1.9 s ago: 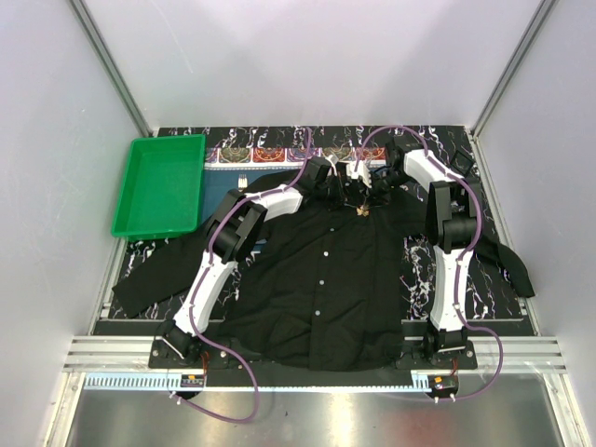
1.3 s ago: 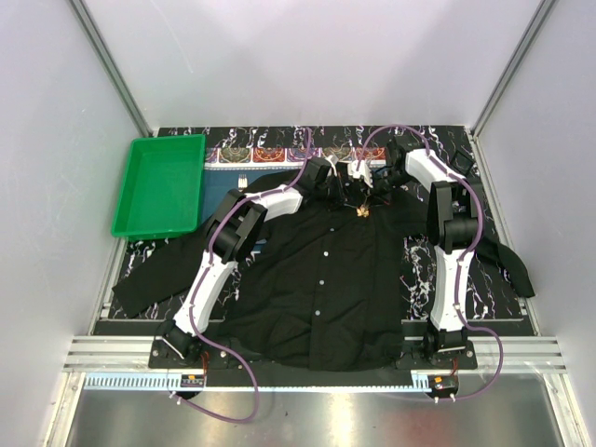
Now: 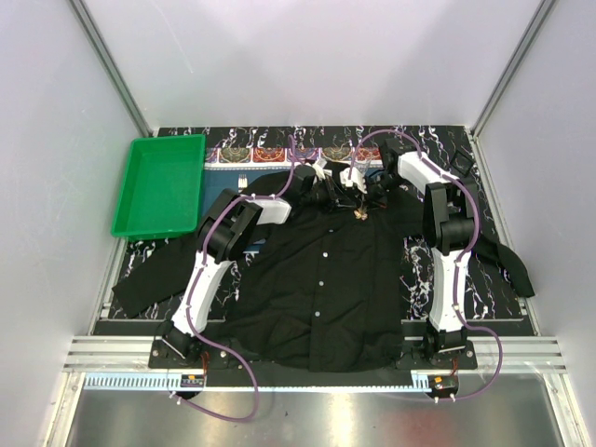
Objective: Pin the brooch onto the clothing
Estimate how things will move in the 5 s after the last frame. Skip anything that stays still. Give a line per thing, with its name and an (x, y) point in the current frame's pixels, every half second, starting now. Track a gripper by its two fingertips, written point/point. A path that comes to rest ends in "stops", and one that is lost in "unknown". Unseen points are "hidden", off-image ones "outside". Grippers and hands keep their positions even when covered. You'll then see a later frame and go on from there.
left gripper: (354, 208)/(356, 205) (355, 210)/(356, 207) (355, 210)/(356, 207) (355, 210)/(356, 207) (356, 212)/(357, 210) (355, 211)/(356, 208) (343, 197)/(345, 193) (302, 162)/(306, 158) (311, 166)/(314, 163) (338, 185)/(340, 182) (360, 202)/(362, 199)
right gripper: (360, 210)/(364, 210) (360, 210)/(364, 210) (360, 210)/(364, 210) (360, 210)/(364, 210) (360, 210)/(364, 210) (360, 210)/(364, 210) (360, 210)/(364, 211) (360, 212)/(364, 213) (361, 206)/(365, 209) (364, 198)/(367, 201) (366, 192)/(368, 196)

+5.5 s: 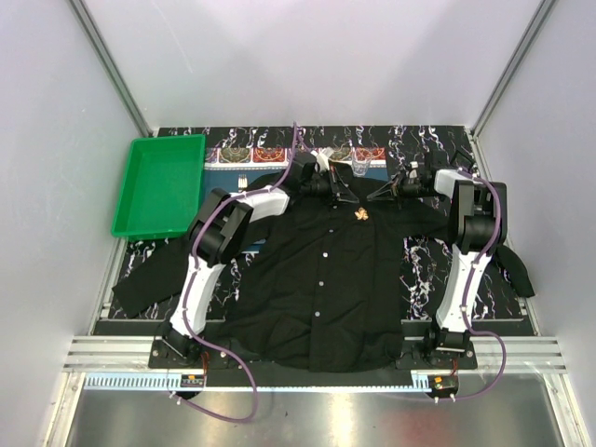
right gripper: (367, 197)/(369, 200) (366, 206)/(368, 209) (365, 202)/(367, 206) (362, 203)/(365, 207) (362, 205)/(365, 209) (362, 207)/(365, 210) (361, 207)/(364, 210) stops

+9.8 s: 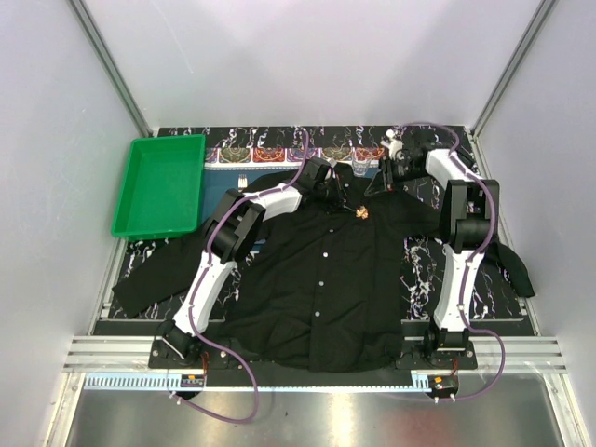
right gripper: (364, 194)/(368, 196) (365, 202)/(371, 202) (364, 206)/(371, 207) (362, 207)/(369, 207) stops

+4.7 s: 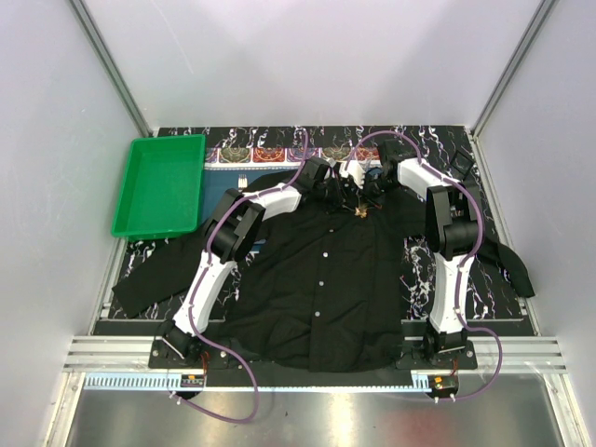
right gripper: (359, 208)/(367, 207) (359, 208)/(366, 207) (359, 208)/(365, 207) (359, 208)/(365, 208) (359, 208)/(365, 208) (360, 208)/(367, 208) (361, 208)/(368, 208) (365, 205)/(374, 206) (371, 205)/(385, 207) (376, 211)/(394, 211) (382, 218)/(399, 215)

